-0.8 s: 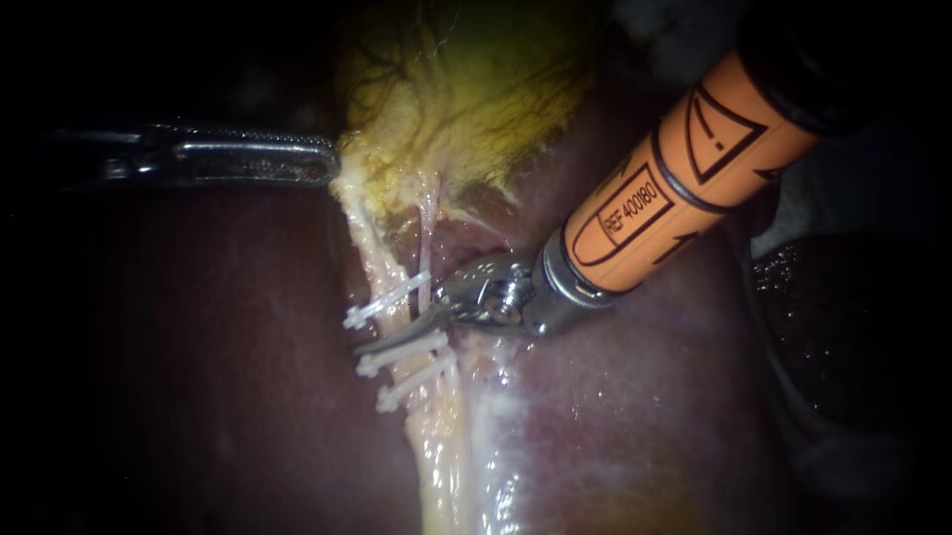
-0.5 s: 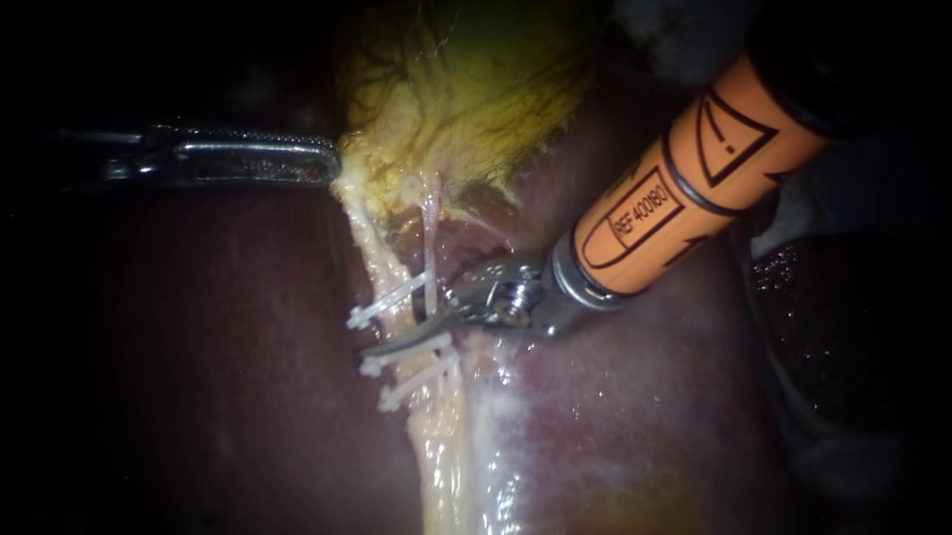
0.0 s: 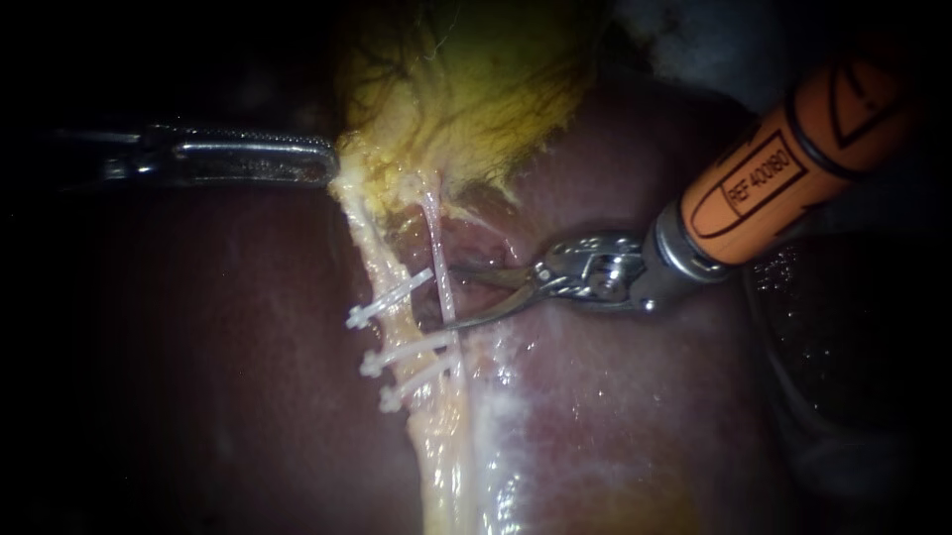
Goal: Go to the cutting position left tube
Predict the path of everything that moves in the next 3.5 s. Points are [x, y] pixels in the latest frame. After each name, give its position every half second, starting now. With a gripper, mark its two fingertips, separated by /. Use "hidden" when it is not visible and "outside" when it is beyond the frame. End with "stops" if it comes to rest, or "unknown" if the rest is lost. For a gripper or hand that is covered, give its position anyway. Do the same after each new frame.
pale tube with white clips: [396, 311] [396, 311] [396, 311] [396, 311] [396, 311] [393, 311] [378, 314] [370, 313]
right gripper: [439, 333]/[439, 270] [463, 349]/[447, 286] [455, 367]/[433, 306] [430, 368]/[410, 309] [400, 365]/[385, 311] [360, 369]/[340, 318] [327, 386]/[303, 335] [315, 381]/[285, 333]

